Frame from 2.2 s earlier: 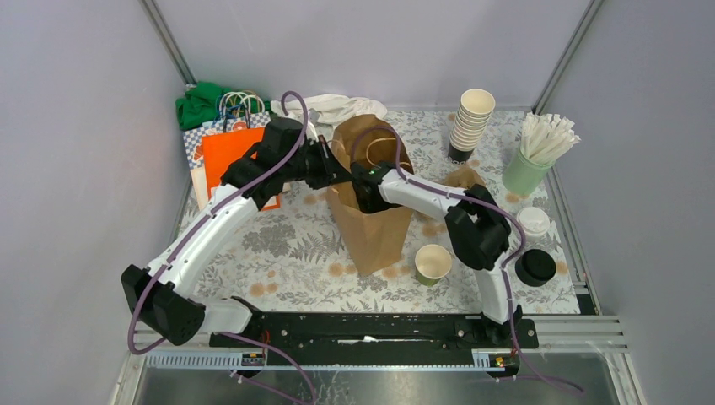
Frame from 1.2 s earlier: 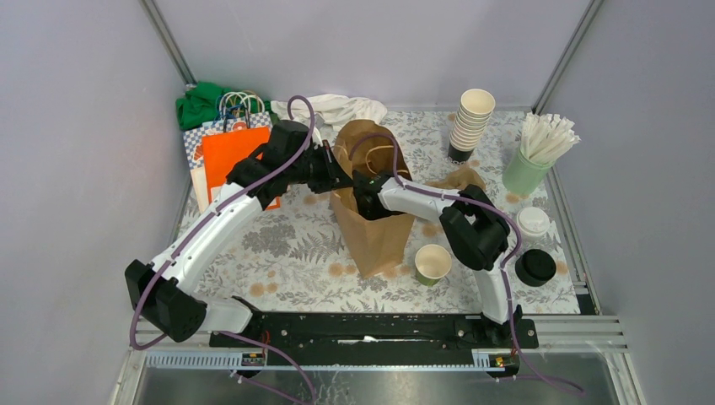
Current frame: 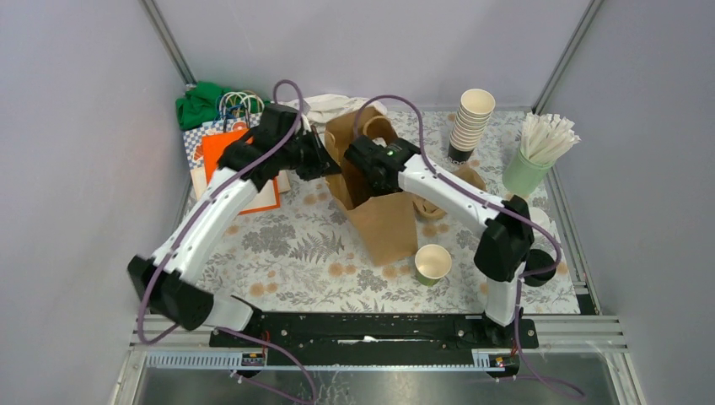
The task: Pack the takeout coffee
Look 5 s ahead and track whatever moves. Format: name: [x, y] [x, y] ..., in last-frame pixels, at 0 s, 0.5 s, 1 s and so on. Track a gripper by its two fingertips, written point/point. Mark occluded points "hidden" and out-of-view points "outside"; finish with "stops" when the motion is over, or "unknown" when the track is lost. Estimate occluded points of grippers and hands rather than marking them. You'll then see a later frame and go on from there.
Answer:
brown paper bag: [373, 188] [371, 193] [351, 183] [347, 183] [347, 181] [347, 171] [346, 160] [352, 169] [332, 155] [325, 149] [326, 149]
cardboard cup carrier: hidden [381, 198] [351, 192] [346, 193] [345, 192] [349, 183] [358, 174] hidden [321, 162] hidden hidden
robot's left gripper: [341, 170]/[341, 170] [337, 176]/[337, 176] [330, 166]/[330, 166] [327, 169]/[327, 169] [325, 169]/[325, 169] [304, 162]/[304, 162] [309, 163]/[309, 163] [324, 148]/[324, 148] [306, 139]/[306, 139] [285, 136]/[316, 126] [302, 155]/[336, 155]
robot's right gripper: [393, 204]/[396, 202] [372, 162]/[382, 158] [371, 143]/[409, 137] [366, 158]/[402, 151] [375, 156]/[375, 156] [396, 151]/[396, 151] [391, 151]/[391, 151] [363, 131]/[365, 131] [351, 140]/[382, 138] [384, 161]/[422, 157] [415, 216]/[447, 215]

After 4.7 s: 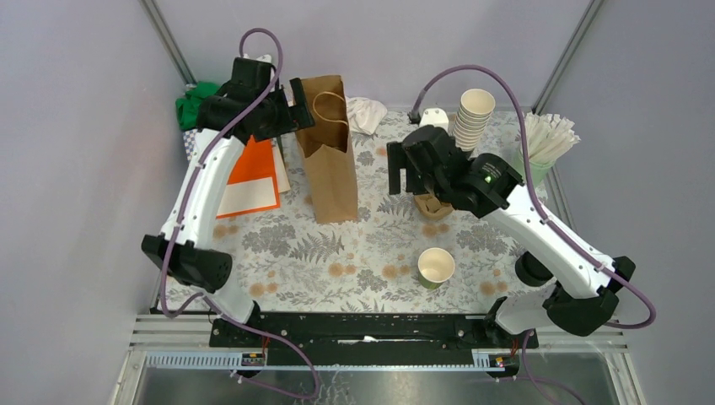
green paper cup: [436, 267] [436, 267] [436, 267] [436, 267] [437, 267] [440, 267] [435, 259] [413, 242] [389, 224] [391, 230] [393, 241]
robot's left gripper: [281, 132]/[314, 122] [323, 189]/[355, 195] [380, 248]/[408, 269] [408, 267]/[431, 294] [420, 270]/[440, 297] [428, 263]/[448, 290] [431, 255]/[449, 278] [405, 239]/[423, 257] [379, 219]/[402, 234] [389, 224]/[414, 241] [381, 233]/[406, 251]
robot's right gripper: [393, 177]/[428, 173] [420, 227]/[455, 227] [454, 197]/[486, 208] [465, 190]/[496, 203] [471, 186]/[504, 199] [474, 193]/[506, 206] [505, 217]/[533, 241] [524, 227]/[546, 257] [535, 229]/[552, 261] [535, 236]/[548, 267] [533, 238]/[545, 269]

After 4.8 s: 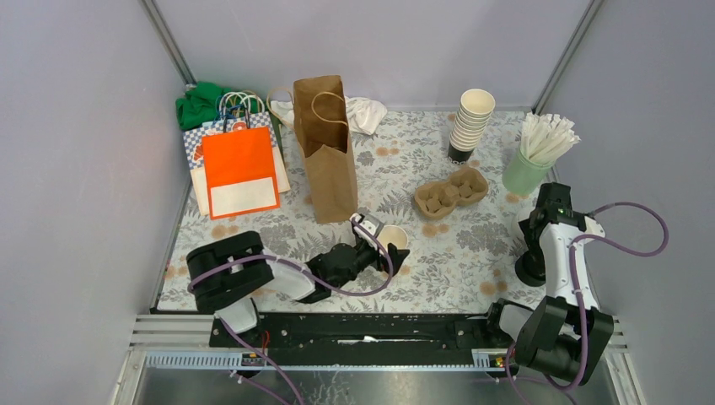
green paper cup: [392, 242] [394, 239] [399, 235] [405, 232] [403, 233] [402, 233] [401, 230] [395, 212] [388, 201] stops
robot's left gripper: [385, 232]/[409, 250] [381, 233]/[405, 251] [390, 225]/[415, 242] [401, 218]/[424, 240] [397, 218]/[420, 240] [397, 220]/[419, 243] [396, 220]/[418, 242] [362, 231]/[387, 251] [352, 235]/[377, 254] [360, 236]/[384, 256] [401, 234]/[422, 258]
robot's right gripper: [531, 238]/[544, 269] [530, 244]/[542, 275] [530, 243]/[542, 273] [476, 206]/[494, 221] [420, 211]/[436, 213] [412, 221]/[424, 220] [416, 224]/[417, 224] [411, 206]/[412, 206] [397, 186]/[400, 186] [403, 179]/[422, 179] [510, 210]/[535, 235]

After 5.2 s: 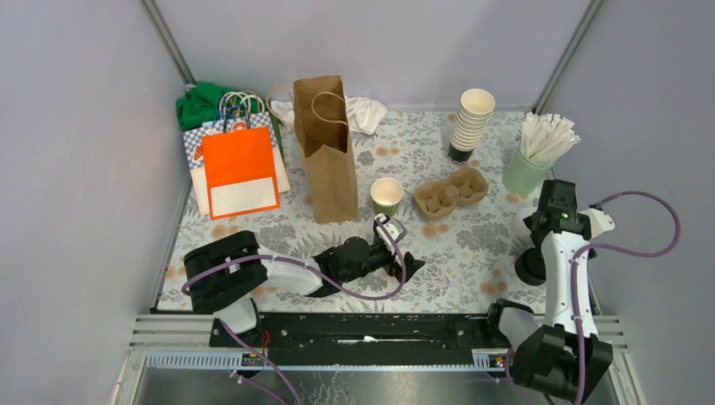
black cup lid: [537, 265] [537, 265] [536, 264] [531, 262] [499, 250] [462, 244] [459, 244] [459, 244] [458, 242] [457, 240] [457, 234]
stack of black lids: [535, 269] [535, 269] [534, 266] [529, 264] [497, 252] [461, 246] stops
robot's left gripper: [405, 237]/[425, 262] [409, 238]/[428, 263] [408, 239]/[426, 264] [407, 238]/[426, 263] [407, 237]/[427, 262] [405, 239]/[426, 262] [415, 235]/[435, 258] [419, 234]/[439, 258] stops
robot's right gripper: [539, 233]/[556, 264] [540, 244]/[552, 275] [534, 244]/[546, 274] [529, 247]/[539, 272] [492, 236]/[509, 259] [447, 234]/[470, 252] [451, 229]/[479, 246] [452, 231]/[478, 245] [449, 230]/[474, 244] stops

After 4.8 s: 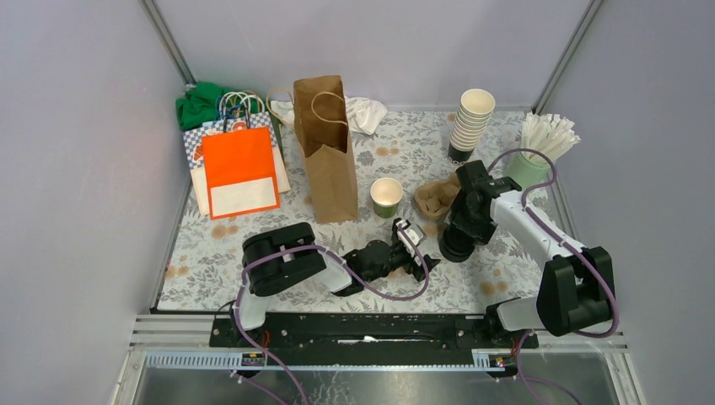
black cup lid: [457, 237] [456, 227] [453, 217] [430, 194] [403, 188] [389, 187] [387, 190] [387, 192] stops
robot's left gripper: [421, 234]/[440, 259] [418, 235]/[437, 260] [377, 234]/[400, 257] [350, 221]/[376, 234] [354, 206]/[380, 218] [346, 201]/[372, 211] [339, 202]/[365, 212] stops
robot's right gripper: [450, 229]/[473, 241] [452, 219]/[476, 231] [444, 207]/[468, 216] [426, 187]/[450, 193] [387, 184]/[410, 181] [380, 182]/[403, 175] [376, 190]/[398, 180] [376, 193]/[398, 183] stops

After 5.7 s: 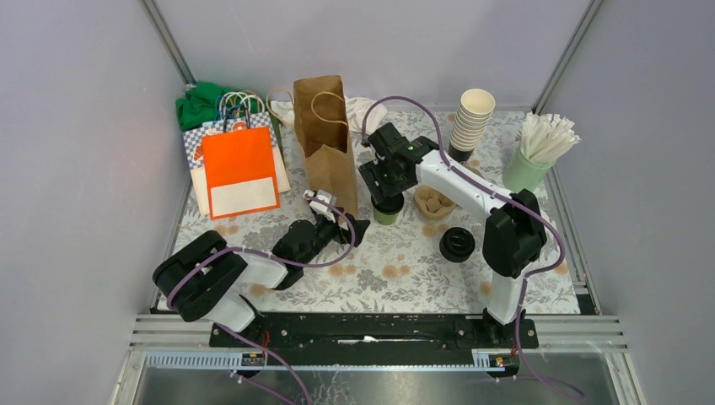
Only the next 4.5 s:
green paper cup: [387, 206] [394, 217] [377, 198] [394, 211] [418, 241] [421, 249] [418, 250] [415, 251] [410, 251] [409, 252]
black cup lid: [388, 200] [400, 219] [382, 201] [400, 215] [425, 245] [427, 252] [422, 252] [419, 252] [412, 248] [412, 249]
robot's left gripper: [345, 209]/[369, 220] [351, 211]/[375, 223] [353, 212]/[376, 224] [350, 207]/[373, 222] [369, 220]/[386, 248] [390, 220]/[402, 251] [402, 237]/[410, 269] [405, 239]/[413, 263] [401, 245]/[411, 265] [402, 251]/[412, 270]
robot's right gripper: [378, 203]/[399, 192] [391, 222]/[412, 211] [375, 207]/[397, 196] [396, 219]/[419, 208] [417, 250]/[442, 241] [417, 257]/[442, 248] [412, 256]/[437, 246] [408, 255]/[433, 246] [399, 251]/[430, 240] [401, 235]/[427, 227]

